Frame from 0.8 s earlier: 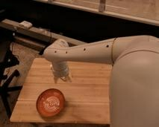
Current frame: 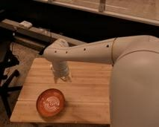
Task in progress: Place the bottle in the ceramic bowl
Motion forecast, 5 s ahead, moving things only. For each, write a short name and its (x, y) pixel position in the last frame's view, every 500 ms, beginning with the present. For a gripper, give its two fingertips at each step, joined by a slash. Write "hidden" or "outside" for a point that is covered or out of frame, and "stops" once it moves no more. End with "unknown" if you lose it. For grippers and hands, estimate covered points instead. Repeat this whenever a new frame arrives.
clear plastic bottle: (60, 73) (60, 73) (60, 73) (60, 73) (60, 73) (60, 73) (60, 73) (60, 73) (61, 74) (59, 74) (55, 82)
robot's right gripper: (56, 83)/(72, 82) (56, 83)/(72, 82) (56, 83)/(72, 82) (56, 83)/(72, 81) (56, 75)/(69, 70) (56, 76)/(67, 69) (58, 77)/(68, 71) (59, 78)/(69, 72) (59, 79)/(68, 74) (60, 77)/(62, 76) (57, 84)/(58, 83)

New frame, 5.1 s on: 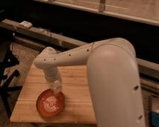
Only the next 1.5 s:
clear plastic bottle: (55, 84) (52, 89) (49, 95) (50, 95)
robot's right gripper: (57, 85)/(58, 85) (56, 98)/(58, 96) (51, 104)/(60, 94) (47, 102)/(60, 89)

